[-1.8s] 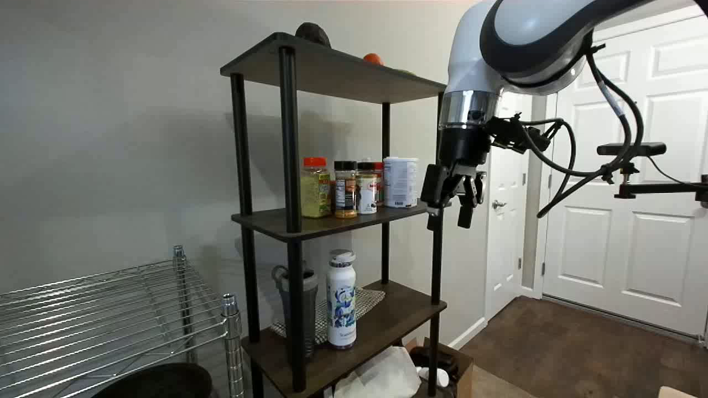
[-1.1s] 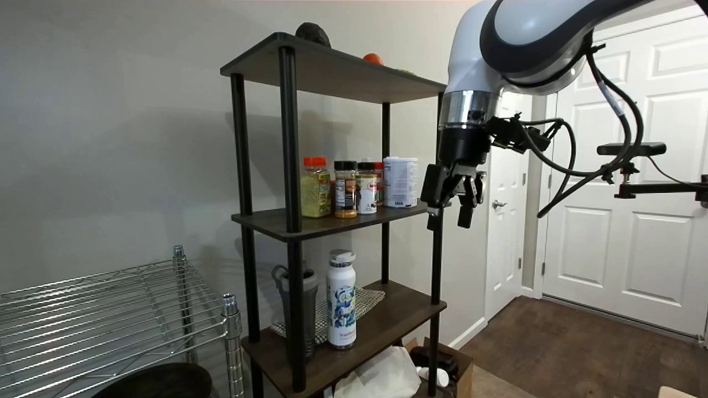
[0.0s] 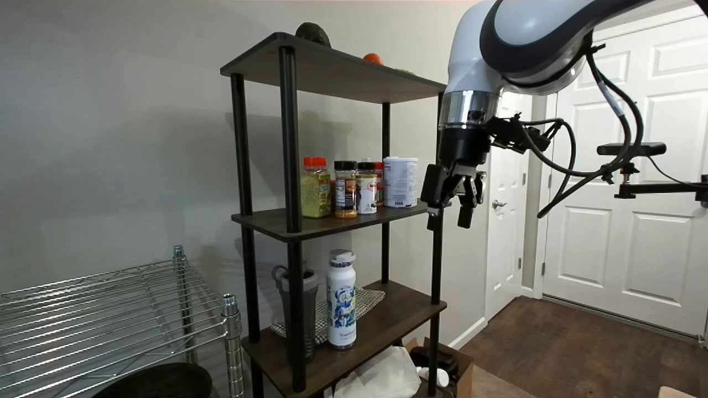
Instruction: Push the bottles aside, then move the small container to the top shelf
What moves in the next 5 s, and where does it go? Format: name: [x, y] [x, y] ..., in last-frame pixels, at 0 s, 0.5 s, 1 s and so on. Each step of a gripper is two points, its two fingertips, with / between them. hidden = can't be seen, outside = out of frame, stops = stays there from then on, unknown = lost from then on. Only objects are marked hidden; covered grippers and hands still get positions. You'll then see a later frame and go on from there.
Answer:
gripper: [464, 227]/[435, 231] [463, 227]/[435, 231] [463, 227]/[435, 231] [452, 220]/[423, 223] [397, 195]/[367, 194] [370, 181]/[341, 181] [380, 174]/[353, 174] [382, 178]/[356, 178] [382, 178]/[356, 178] [379, 173]/[353, 171] [389, 180]/[365, 178]

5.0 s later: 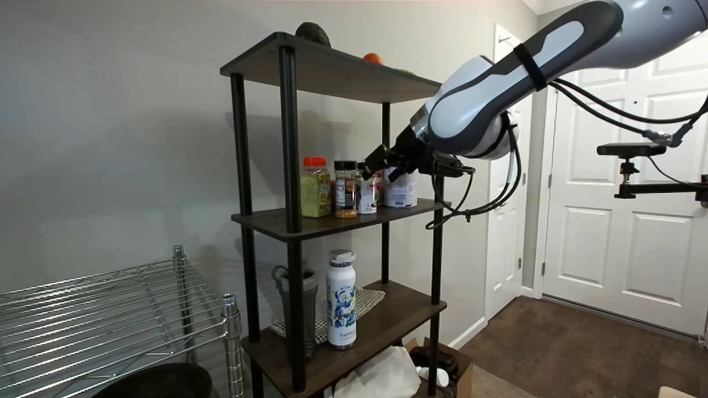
orange spice bottle with black cap: [345, 189] [345, 189] [345, 189] [345, 189] [345, 189] [343, 189] [337, 190] [333, 190] [333, 190] [328, 191] [321, 192]
gripper: [389, 180]/[365, 178] [391, 178]/[368, 175] [391, 185]/[377, 184] [375, 188]/[374, 188] [363, 188]/[363, 188] [358, 185]/[358, 185] [347, 190]/[347, 190] [351, 190]/[350, 190] [357, 187]/[356, 187] [343, 187]/[343, 187] [332, 189]/[332, 189]

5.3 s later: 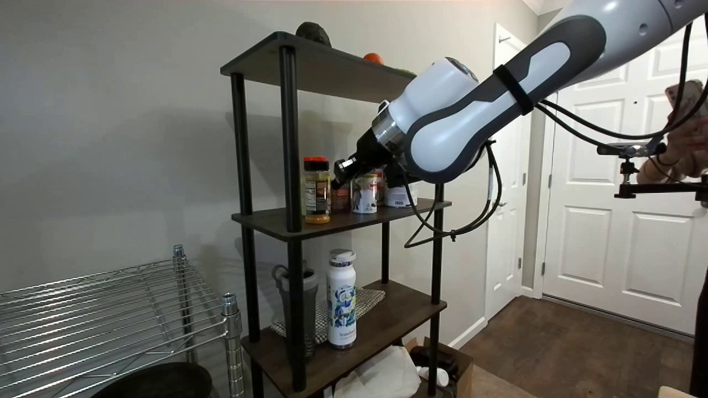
white-labelled bottle with black cap: [364, 188] [364, 188] [364, 188] [365, 187] [370, 187] [378, 186] [381, 186] [386, 186] stops
gripper: [334, 187]/[334, 187] [347, 178]/[347, 178] [349, 186]/[349, 186] [348, 183]/[348, 183] [356, 177]/[356, 177] [362, 177]/[362, 177] [364, 177]/[364, 177] [369, 177]/[369, 177] [371, 177]/[370, 177] [363, 182]/[363, 182] [344, 189]/[344, 190]

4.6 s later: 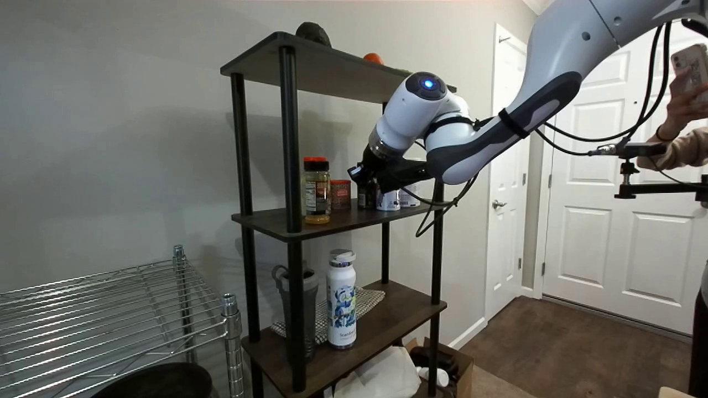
gripper: [360, 185]/[359, 185] [344, 189]/[341, 190] [351, 186]/[334, 190] [359, 177]/[330, 183] [353, 176]/[324, 182] [349, 174]/[319, 177] [352, 180]/[321, 182] [357, 180]/[327, 182] [356, 178]/[327, 179] [352, 178]/[322, 179] [351, 188]/[322, 190]

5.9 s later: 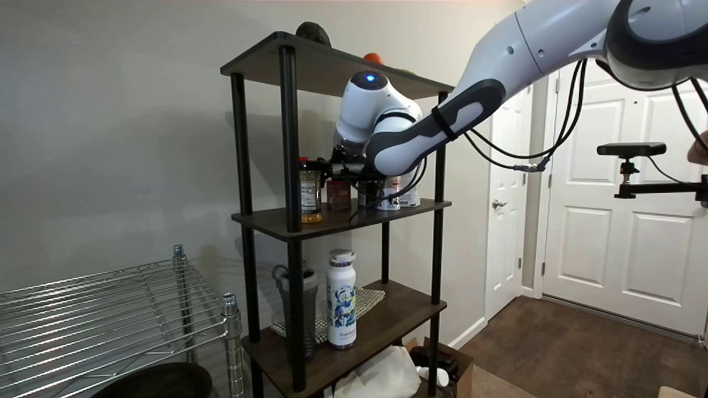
small red container: [338, 196] [339, 195] [340, 195] [340, 194] [339, 194] [342, 193] [348, 186] [350, 179] [356, 176] [364, 175] [372, 168]
gripper: [353, 185]/[324, 185] [357, 185]/[328, 186] [356, 185]/[329, 186] [352, 186]/[331, 187] [350, 185]/[329, 185] [353, 186]/[332, 186] [360, 180]/[338, 178] [363, 171]/[340, 169] [369, 169]/[346, 166] [377, 169]/[354, 166] [386, 162]/[364, 159]

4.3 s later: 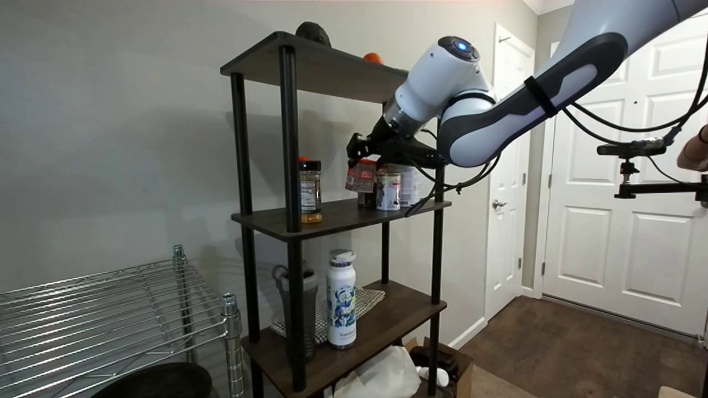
small red container: [361, 176] [370, 173] [375, 156] [380, 138] [386, 120] [393, 103] [401, 88] [406, 73] [407, 61] [406, 48] [411, 28]
gripper: [374, 169]/[351, 166] [384, 166]/[361, 163] [390, 151]/[367, 147] [395, 129]/[372, 124] [400, 114]/[377, 108] [408, 95]/[385, 89] [417, 79]/[394, 73] [421, 65]/[397, 59] [421, 53]/[397, 46] [421, 42]/[396, 35] [425, 19]/[400, 13]

